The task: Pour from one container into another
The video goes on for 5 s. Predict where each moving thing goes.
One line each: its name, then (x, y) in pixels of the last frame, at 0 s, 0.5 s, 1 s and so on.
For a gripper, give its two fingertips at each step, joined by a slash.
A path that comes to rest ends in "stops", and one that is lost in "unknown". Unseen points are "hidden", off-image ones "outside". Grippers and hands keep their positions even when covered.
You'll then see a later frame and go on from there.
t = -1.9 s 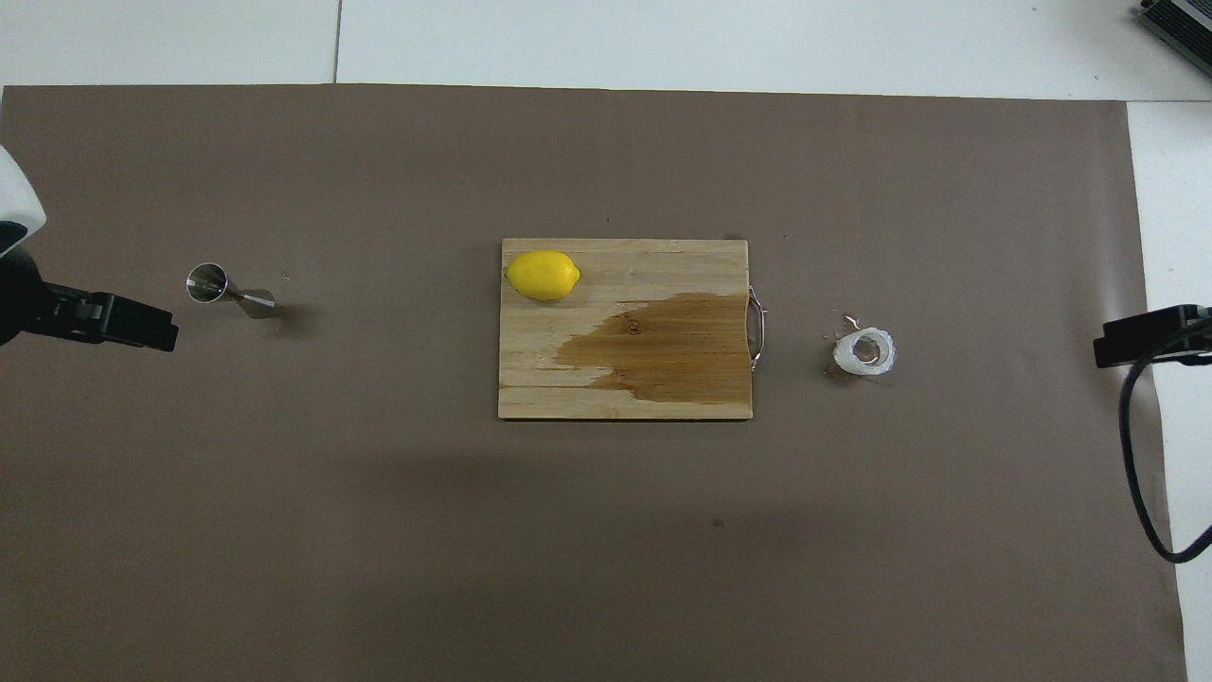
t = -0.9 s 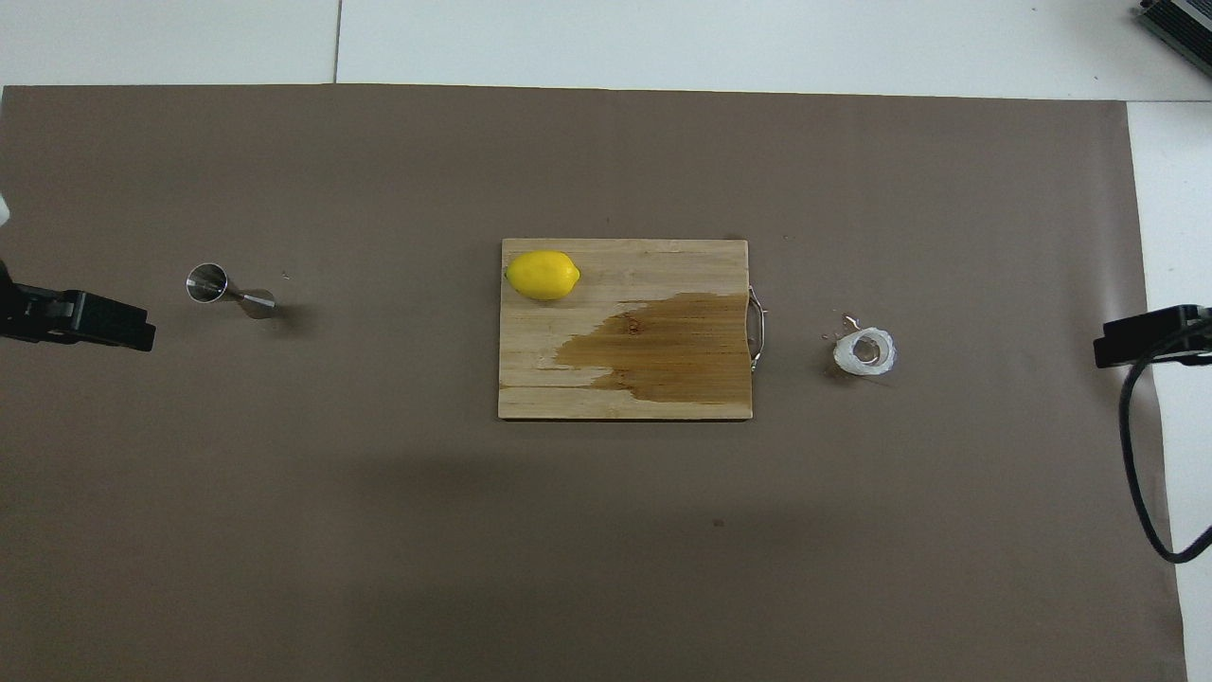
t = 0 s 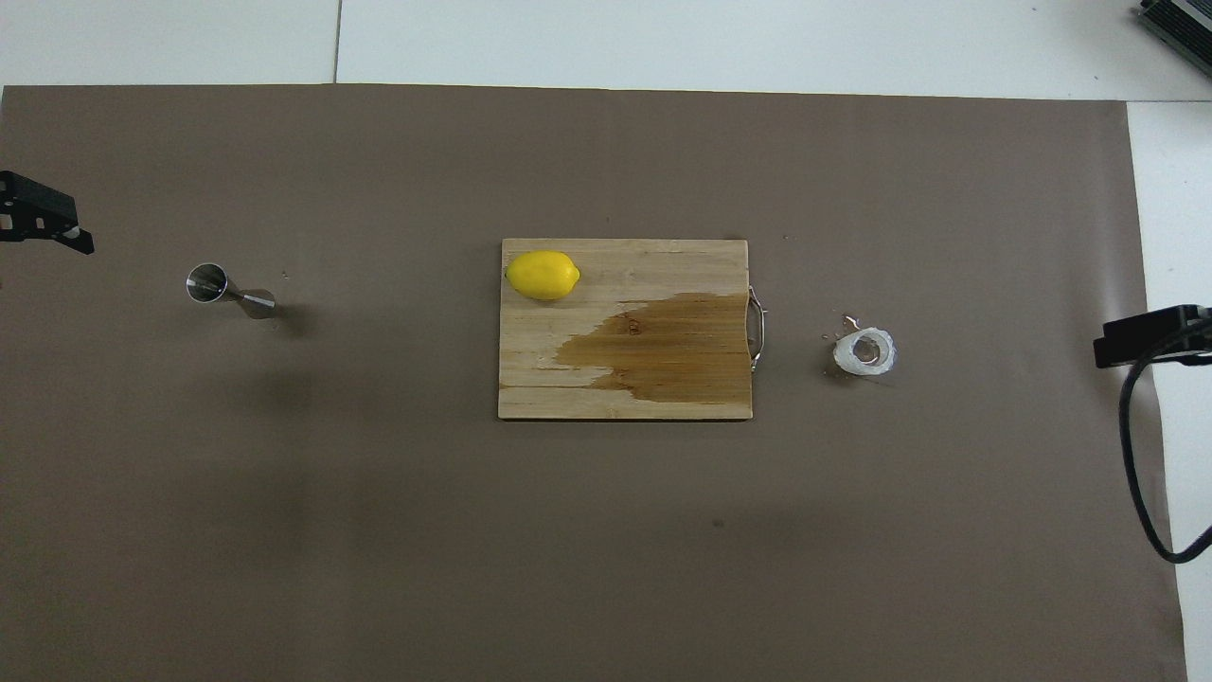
robot's left gripper: (68, 242)/outside (40, 224)/outside (52, 216)/(8, 281) (71, 231)/(46, 302) (97, 248)/(83, 321) (123, 252)/(121, 323) (147, 262)/(154, 331) (173, 269)/(184, 337) (189, 262)/(206, 328) (203, 258)/(223, 322) (224, 260)/(244, 324)

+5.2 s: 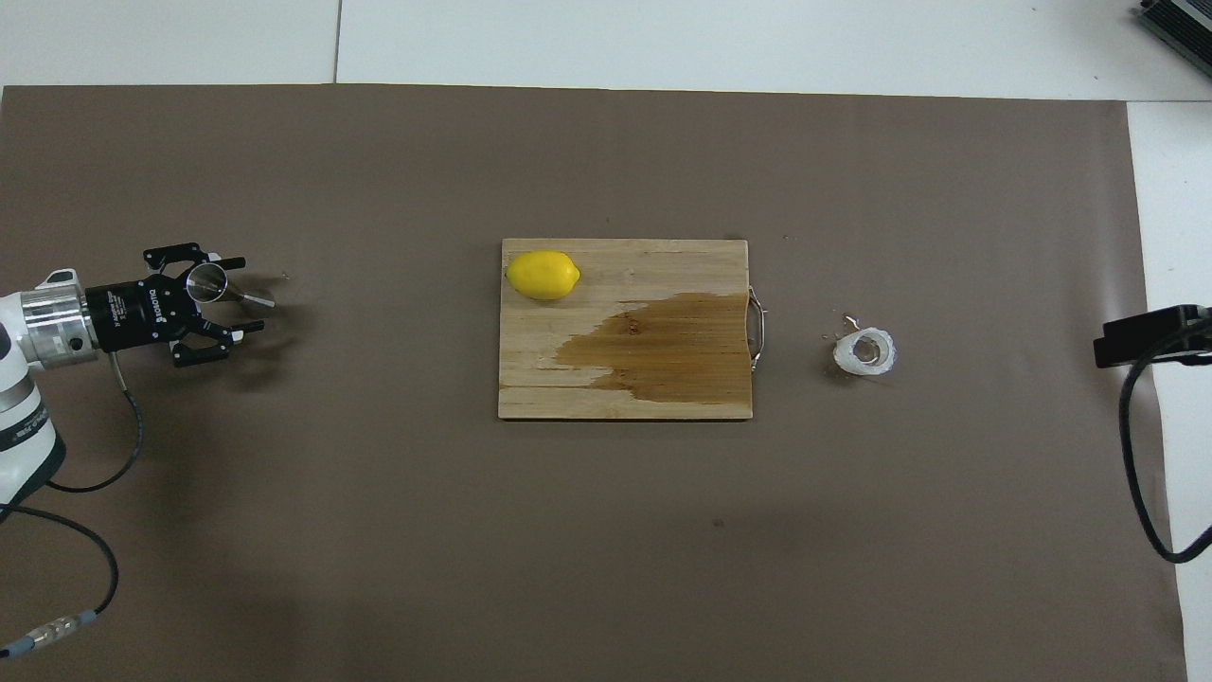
metal jigger: (229, 290) (227, 292) (226, 289) (269, 275) (355, 259) (443, 248) (522, 262) (599, 295) (605, 305) (613, 315) (619, 322)
robot's left gripper: (229, 259)/(249, 320) (245, 278)/(252, 301) (246, 284)/(248, 291) (287, 266)/(289, 273) (380, 246)/(381, 253) (471, 242)/(473, 250) (553, 248)/(556, 255) (625, 283)/(628, 290) (631, 295)/(634, 301) (637, 305)/(640, 312) (639, 311)/(642, 317)

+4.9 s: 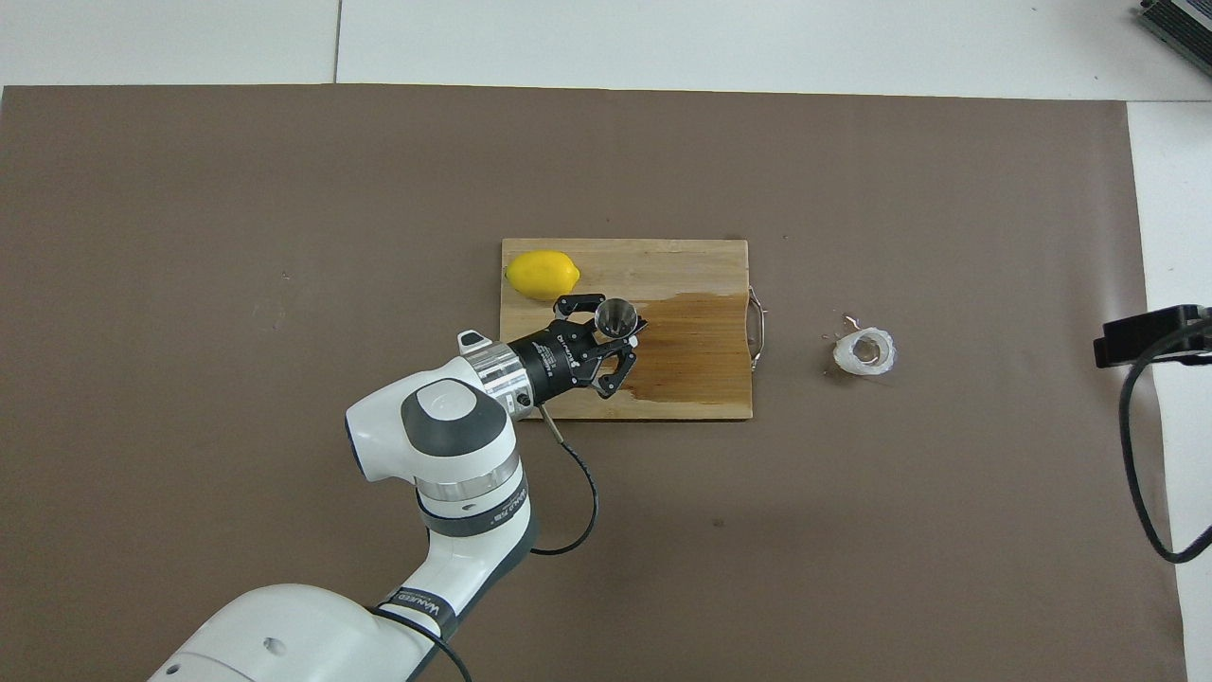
robot's left gripper: (638, 310)/(641, 316) (643, 309)/(647, 315) (644, 306)/(651, 320) (634, 294)/(657, 334) (624, 286)/(651, 351) (616, 316)/(626, 383) (583, 339)/(571, 406) (503, 338)/(462, 395) (440, 332)/(374, 374) (344, 322)/(258, 332) (212, 276)/(117, 275)
robot's right gripper: outside/(1107, 353) outside/(1107, 353) outside/(1107, 358) outside/(1106, 358) outside/(1106, 358) outside/(1106, 358) outside/(1106, 369) outside/(1139, 406) (1155, 309)/(1086, 370) (1037, 296)/(1015, 364) (931, 305)/(930, 371)

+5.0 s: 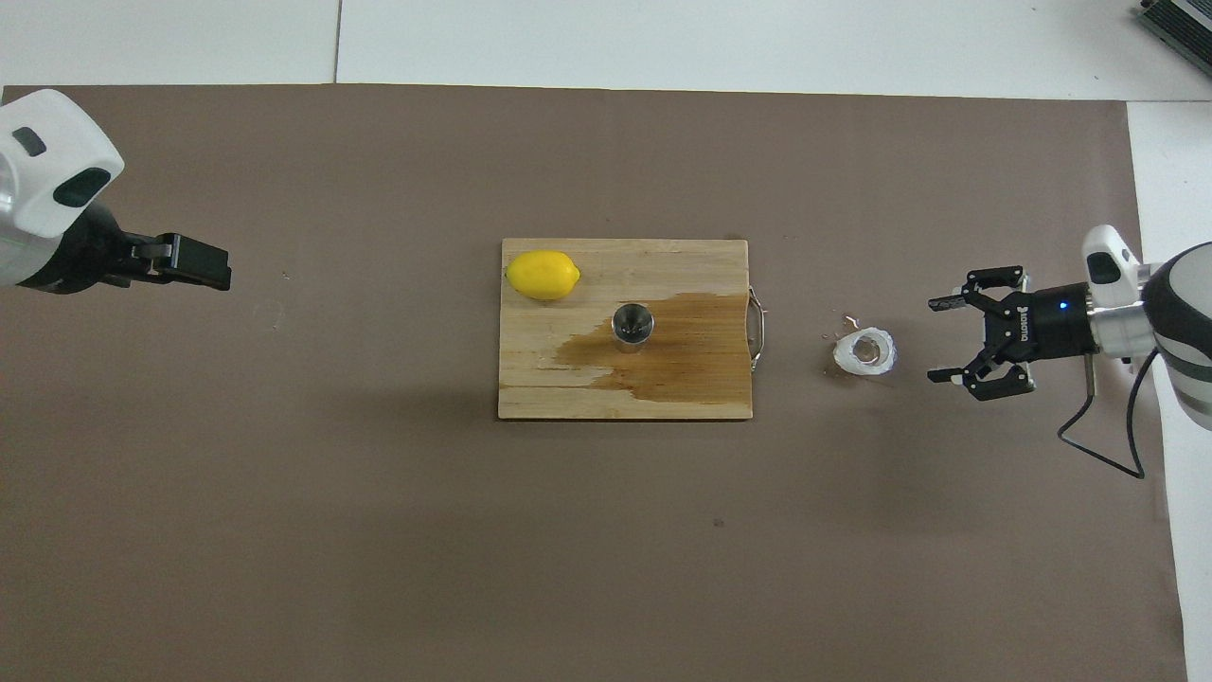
small clear glass: (864, 352) (864, 352) (864, 352) (858, 355) (852, 358) (792, 325) (720, 302) (688, 313) (684, 311) (664, 307) (659, 309)
robot's left gripper: (211, 275)/(116, 274) (179, 291)/(73, 287) (186, 310)/(80, 304) (175, 308)/(68, 303) (164, 305)/(55, 301) stops
robot's right gripper: (929, 306)/(929, 371) (875, 324)/(882, 387) (848, 332)/(858, 395) (837, 338)/(842, 375) (822, 347)/(826, 376) (777, 317)/(777, 342) (673, 301)/(669, 322) (668, 314)/(666, 335) (672, 305)/(672, 327) (661, 297)/(661, 319) (658, 295)/(659, 317)

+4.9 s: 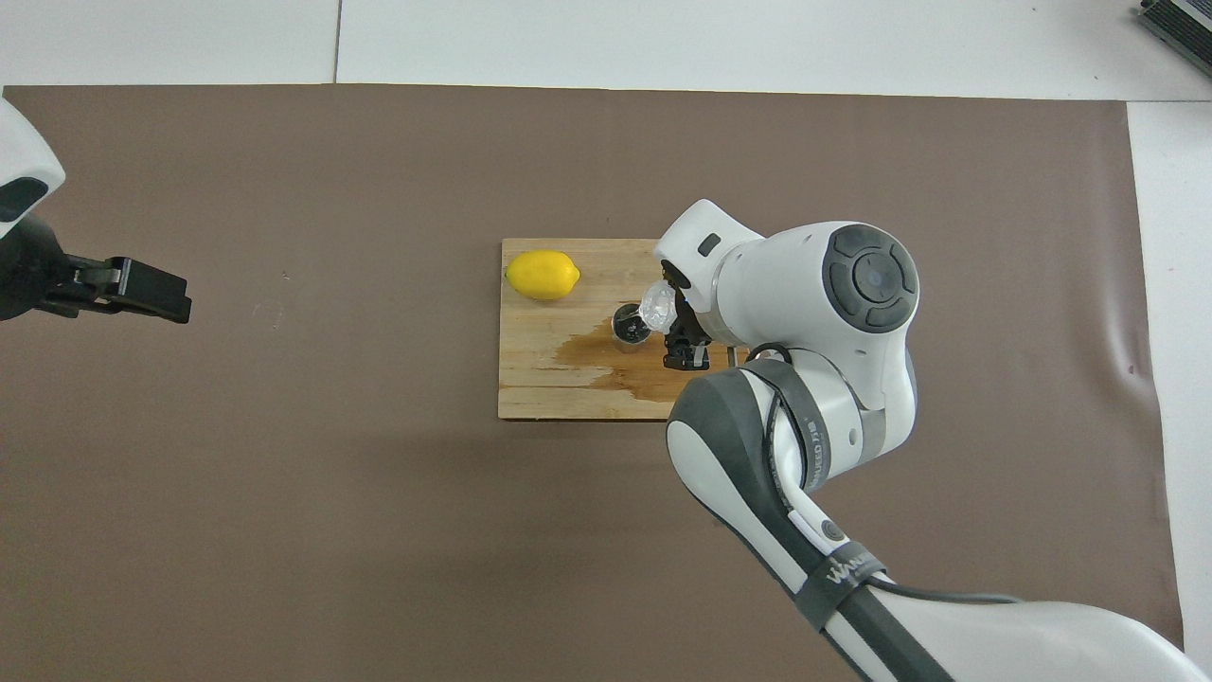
small clear glass: (659, 309) (659, 311) (656, 314) (670, 310) (711, 291) (781, 287) (834, 311) (863, 329) (874, 335) (875, 344) (875, 354)
robot's right gripper: (658, 295)/(658, 317) (659, 299)/(660, 321) (650, 303)/(651, 323) (659, 302)/(660, 321) (686, 286)/(687, 305) (751, 275)/(752, 294) (799, 311)/(801, 329) (829, 326)/(831, 343) (837, 332)/(839, 349) (838, 342)/(839, 359) (843, 343)/(845, 366)

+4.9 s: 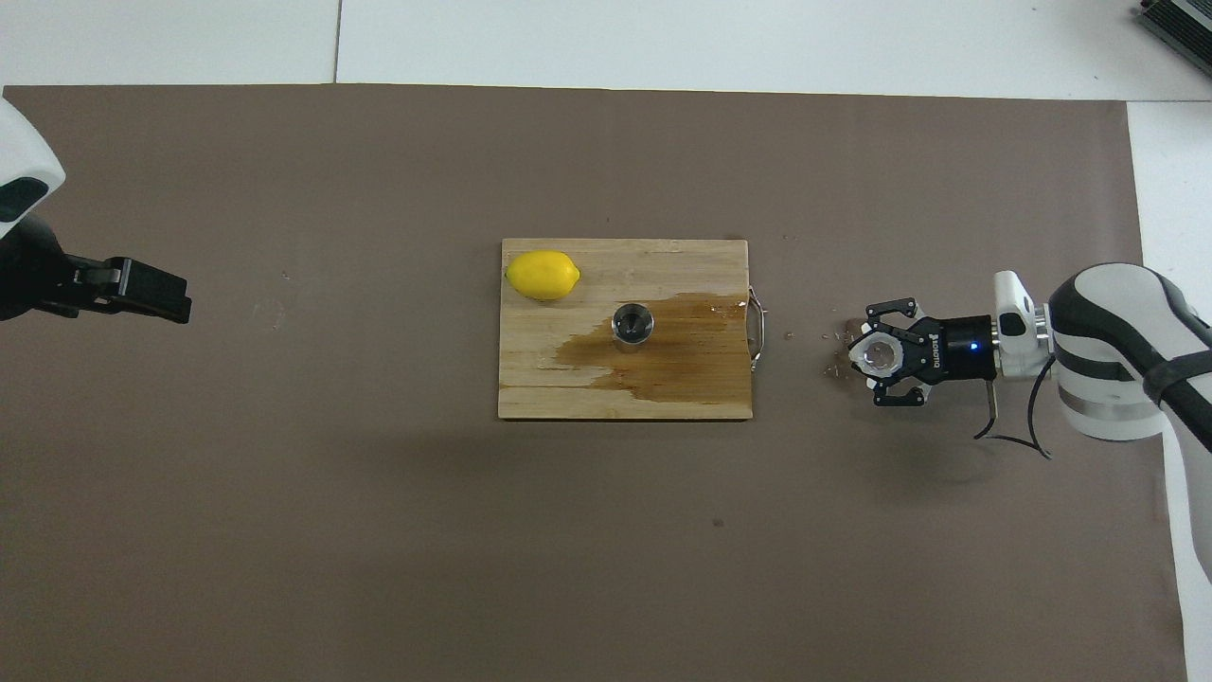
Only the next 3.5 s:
robot's right gripper: (841, 346)/(843, 363) (852, 321)/(858, 386) (896, 338)/(903, 403) (973, 320)/(974, 390) (966, 306)/(941, 361) (1015, 313)/(956, 348) (1005, 343)/(919, 346) (1122, 333)/(1012, 317)

